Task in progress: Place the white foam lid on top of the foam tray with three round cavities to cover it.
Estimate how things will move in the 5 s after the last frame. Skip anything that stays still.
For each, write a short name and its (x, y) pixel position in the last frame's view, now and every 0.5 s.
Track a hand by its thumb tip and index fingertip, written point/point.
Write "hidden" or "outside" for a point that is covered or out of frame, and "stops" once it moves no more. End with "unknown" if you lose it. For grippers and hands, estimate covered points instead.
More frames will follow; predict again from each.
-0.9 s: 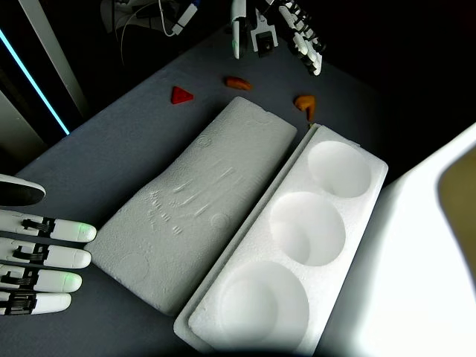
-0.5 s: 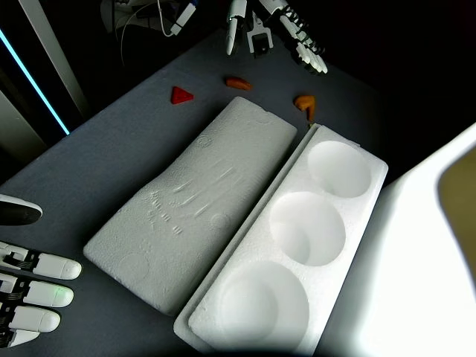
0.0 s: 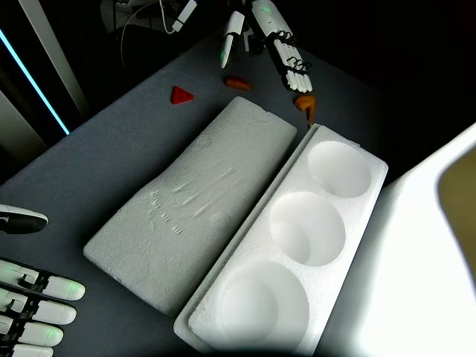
white foam lid: (191, 205) (191, 205) (191, 205) (191, 205) (192, 206) (194, 207) (184, 197) (172, 182) (190, 188) (243, 214) (278, 230)
left robot hand: (47, 221)/(84, 292) (52, 239)/(89, 310) (68, 243)/(106, 313) (84, 244)/(122, 313) (96, 240)/(139, 307) (102, 239)/(143, 305) (90, 227)/(129, 295) (54, 206)/(101, 286) (52, 212)/(108, 313) (102, 241)/(168, 350) (146, 273)/(198, 354)
right robot hand: (223, 67)/(294, 89) (219, 86)/(281, 109) (220, 91)/(282, 112) (220, 97)/(283, 116) (218, 102)/(282, 121) (224, 105)/(283, 123) (220, 90)/(277, 109) (219, 62)/(285, 77) (240, 51)/(314, 51) (273, 74)/(350, 68) (295, 93)/(374, 90)

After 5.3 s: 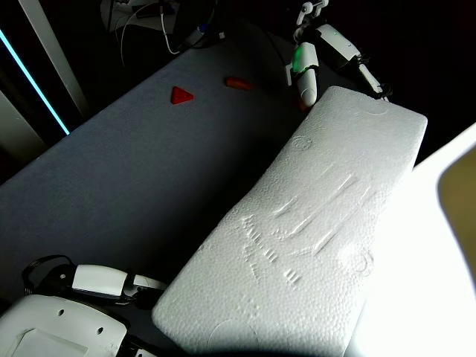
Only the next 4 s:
left robot hand: (172, 292)/(216, 356) (180, 295)/(223, 356) (177, 293)/(219, 356) (168, 295)/(212, 356) (153, 299)/(199, 356) (126, 294)/(176, 356) (88, 255)/(140, 319) (70, 201)/(125, 239) (74, 181)/(133, 203)
right robot hand: (309, 105)/(388, 104) (305, 115)/(379, 109) (297, 114)/(373, 107) (290, 116)/(363, 109) (287, 115)/(358, 108) (283, 103)/(355, 101) (261, 80)/(335, 88) (223, 64)/(292, 82) (196, 62)/(264, 89)

